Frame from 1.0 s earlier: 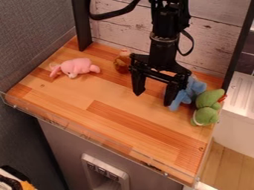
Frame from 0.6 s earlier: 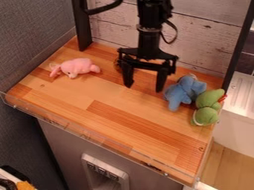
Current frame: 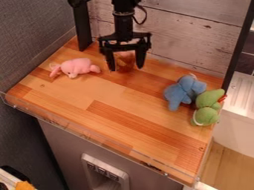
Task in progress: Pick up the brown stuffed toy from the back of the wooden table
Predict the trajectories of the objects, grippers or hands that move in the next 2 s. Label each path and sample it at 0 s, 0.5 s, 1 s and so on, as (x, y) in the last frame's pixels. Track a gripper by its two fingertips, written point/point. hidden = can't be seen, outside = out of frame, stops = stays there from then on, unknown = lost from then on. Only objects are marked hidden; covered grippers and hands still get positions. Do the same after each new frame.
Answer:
brown stuffed toy: (124, 61) (125, 61) (129, 61) (132, 62) hidden
black robot gripper: (112, 70)/(140, 68) (113, 62)/(139, 63) (119, 64)/(145, 67) (122, 73)/(145, 73) (125, 73)/(135, 73)

